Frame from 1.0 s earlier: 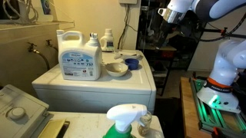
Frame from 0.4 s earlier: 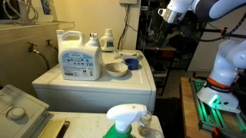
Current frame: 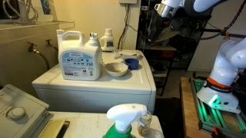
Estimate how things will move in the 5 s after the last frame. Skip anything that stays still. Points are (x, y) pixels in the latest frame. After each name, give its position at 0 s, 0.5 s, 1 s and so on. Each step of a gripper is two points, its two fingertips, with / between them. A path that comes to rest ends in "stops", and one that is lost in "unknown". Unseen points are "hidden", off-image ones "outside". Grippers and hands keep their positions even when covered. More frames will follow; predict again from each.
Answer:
gripper: (154, 40)/(148, 44) (142, 40)/(136, 43) (139, 44)/(132, 47) (143, 47)/(137, 50) (140, 51)/(135, 53) (136, 54)/(134, 55) (134, 55)/(134, 55) (135, 54)/(133, 55) (137, 53)/(132, 55) (136, 53)/(130, 54) (133, 54)/(127, 56)

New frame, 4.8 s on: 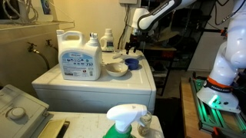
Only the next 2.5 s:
black and white marker: (126, 55) (126, 55) (126, 55) (127, 54) (127, 54) (121, 59)
gripper: (134, 52)/(128, 54) (130, 57)/(127, 58) (128, 56)/(127, 56) (131, 47)/(130, 48) (131, 55)/(130, 56) (126, 59)/(125, 60)

